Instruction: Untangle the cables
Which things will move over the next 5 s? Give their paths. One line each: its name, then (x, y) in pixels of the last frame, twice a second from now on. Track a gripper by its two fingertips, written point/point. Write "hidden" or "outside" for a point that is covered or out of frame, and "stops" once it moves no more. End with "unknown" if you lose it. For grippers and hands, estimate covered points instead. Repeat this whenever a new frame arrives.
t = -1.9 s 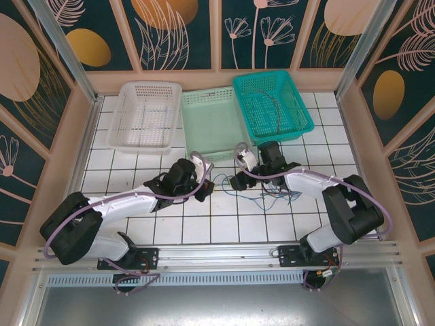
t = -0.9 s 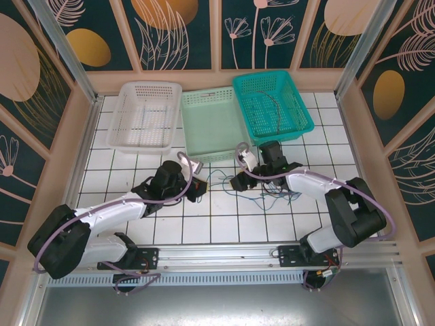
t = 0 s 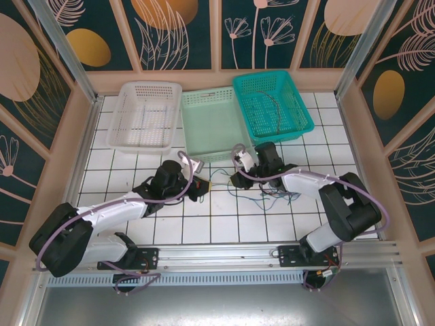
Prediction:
green cable: (216, 182) (212, 179) (209, 176) (203, 173) (196, 170) (195, 170) (194, 168) (195, 168) (196, 168) stops
blue cable: (243, 193) (245, 190) (247, 188) (243, 185) (235, 182) (232, 183) stops
robot's left gripper: (211, 184)/(211, 184) (199, 178)/(199, 178) (182, 175)/(182, 175) (178, 170)/(178, 170) (175, 170)/(175, 170) (175, 168)/(175, 168) (176, 164)/(176, 164) (175, 163)/(175, 163) (175, 166)/(175, 166) (189, 171)/(189, 171) (189, 169)/(189, 169)
robot's right gripper: (230, 179)/(232, 177) (238, 170)/(238, 170) (249, 166)/(249, 166) (251, 166)/(251, 166) (248, 166)/(260, 168) (216, 188)/(227, 181) (211, 193)/(223, 185) (219, 183)/(219, 183) (230, 186)/(230, 186) (224, 187)/(236, 182) (217, 190)/(230, 183)

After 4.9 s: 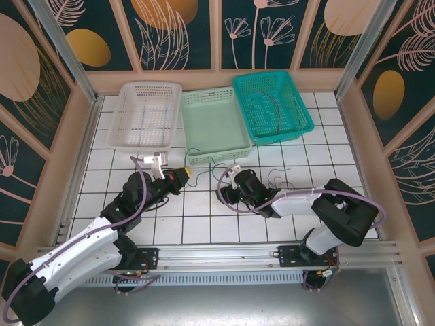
green cable: (199, 168) (199, 169) (200, 170) (200, 171) (198, 171) (197, 171) (196, 171) (193, 166) (188, 158) (179, 145) (170, 133)
blue cable: (229, 184) (234, 187) (240, 190) (243, 192) stops
robot's left gripper: (189, 169)/(189, 169) (190, 171)/(190, 171) (189, 173)/(189, 173) (189, 174)/(190, 174) (185, 172)/(185, 172) (186, 173)/(186, 173) (186, 173)/(186, 173) (180, 169)/(180, 169) (159, 140)/(163, 140) (131, 132)/(157, 126) (121, 148)/(147, 140)
robot's right gripper: (219, 189)/(231, 183) (213, 185)/(224, 178) (227, 183)/(227, 183) (232, 183)/(246, 178) (220, 184)/(232, 173) (207, 182)/(217, 169) (203, 175)/(207, 168) (207, 184)/(207, 184) (184, 185)/(185, 185) (159, 160)/(159, 159) (153, 126)/(153, 126)

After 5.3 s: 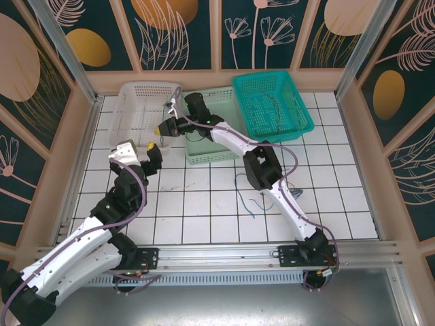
green cable: (164, 126) (163, 126) (162, 126) (160, 126) (154, 126) (151, 126) (150, 125) (148, 125) (148, 125) (149, 125) (145, 126)
robot's left gripper: (124, 151)/(149, 144) (126, 152)/(151, 145) (128, 152)/(153, 145) (125, 154)/(149, 146) (124, 132)/(144, 128) (132, 120)/(149, 119) (143, 115)/(156, 116) (150, 115)/(150, 115) (142, 108)/(142, 108) (141, 117)/(141, 117) (135, 124)/(153, 121)
robot's right gripper: (155, 133)/(156, 133) (151, 128)/(158, 128) (153, 134)/(160, 134) (157, 136)/(157, 136) (155, 138)/(155, 138) (151, 134)/(151, 134) (152, 135)/(152, 135) (150, 137)/(151, 137) (149, 138)/(160, 136) (160, 135)/(172, 131) (225, 143)/(233, 142)

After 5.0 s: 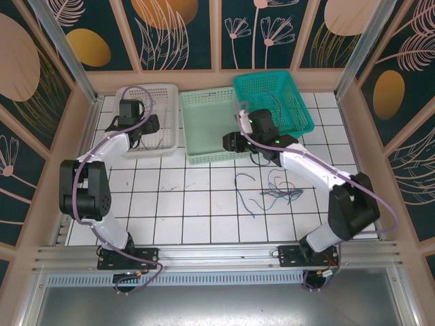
blue cable: (243, 192) (243, 192) (243, 193) (241, 193) (234, 188) (229, 182) (225, 177) stops
robot's left gripper: (135, 124)/(152, 121) (154, 125)/(176, 122) (155, 141)/(176, 138) (154, 141)/(175, 137) (174, 139)/(191, 138) (207, 142)/(215, 142) (216, 149)/(221, 149) (224, 156)/(227, 156) stops
robot's right gripper: (223, 141)/(231, 140) (230, 176)/(240, 175) (230, 184)/(240, 183) (233, 181)/(233, 181) (219, 174)/(219, 174) (210, 176)/(211, 176) (211, 178)/(211, 178) (212, 177)/(212, 176) (213, 176)/(213, 176) (215, 174)/(215, 174) (217, 176)/(217, 176)

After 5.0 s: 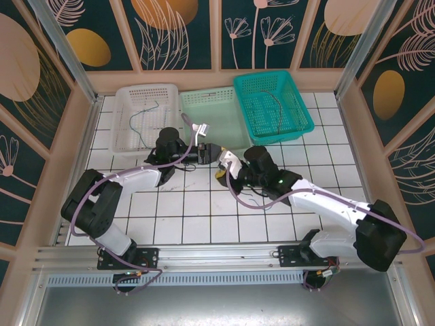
blue cable: (228, 176) (226, 175) (226, 173) (226, 173) (224, 169) (222, 164) (225, 137) (225, 123) (223, 128) stops
robot's left gripper: (227, 154)/(229, 153) (228, 155)/(230, 154) (228, 157)/(229, 156) (229, 157)/(229, 157) (229, 152)/(229, 152) (217, 140)/(218, 140) (188, 129)/(206, 130) (184, 141)/(203, 142) (185, 142)/(204, 142) (221, 161)/(235, 171) (251, 190)/(260, 201)
robot's right gripper: (217, 176)/(217, 176) (215, 175)/(215, 175) (218, 172)/(219, 172) (215, 173)/(215, 173) (214, 171)/(214, 170) (209, 162)/(209, 162) (217, 124)/(217, 124) (215, 107)/(216, 107) (210, 111)/(220, 113) (257, 118)/(270, 121) (296, 140)/(308, 148)

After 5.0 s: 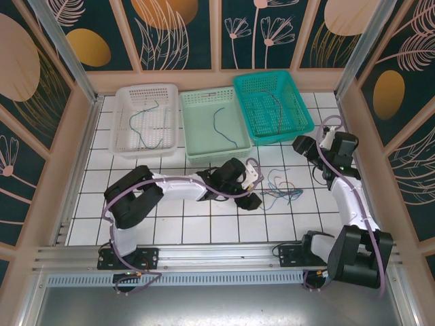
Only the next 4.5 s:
tangled bundle of cables: (279, 191) (279, 191) (275, 188) (270, 183) (265, 178) (260, 173) (258, 170) (262, 179) (262, 183) (262, 185)
robot's left gripper: (251, 190)/(260, 201) (258, 189)/(265, 199) (261, 193)/(262, 194) (255, 188)/(255, 189) (249, 182)/(249, 183) (246, 177)/(246, 177) (249, 173)/(249, 173) (250, 184)/(250, 185) (249, 189)/(249, 189) (247, 193)/(247, 193)
robot's right gripper: (296, 140)/(308, 148) (296, 142)/(309, 151) (295, 149)/(307, 157) (270, 165)/(281, 170) (273, 157)/(286, 161) (268, 160)/(279, 167) (264, 160)/(272, 168) (272, 162)/(276, 164) stops

